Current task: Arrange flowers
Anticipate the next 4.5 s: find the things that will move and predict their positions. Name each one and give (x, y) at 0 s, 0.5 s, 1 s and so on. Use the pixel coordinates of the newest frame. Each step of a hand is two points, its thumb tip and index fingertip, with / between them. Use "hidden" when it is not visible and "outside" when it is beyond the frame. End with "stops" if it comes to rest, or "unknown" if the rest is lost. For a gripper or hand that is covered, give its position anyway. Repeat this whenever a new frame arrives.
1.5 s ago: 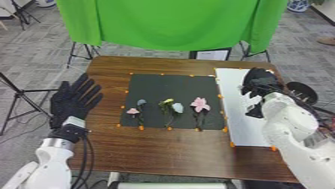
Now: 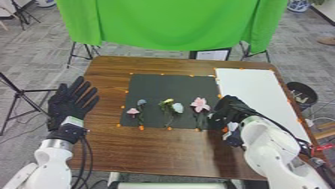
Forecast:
left robot hand: (63, 85)/(82, 78) (54, 85)/(73, 78) (47, 85)/(67, 77) (41, 85)/(61, 77) (36, 85)/(55, 76) (38, 82)/(58, 74) (32, 79)/(52, 70) stops
right robot hand: (215, 120)/(210, 115) (238, 84)/(232, 74) (246, 68)/(239, 55) (244, 65)/(236, 51) (242, 62)/(233, 47) (240, 61)/(229, 46) (238, 59)/(226, 43) (238, 61)/(226, 46) stops

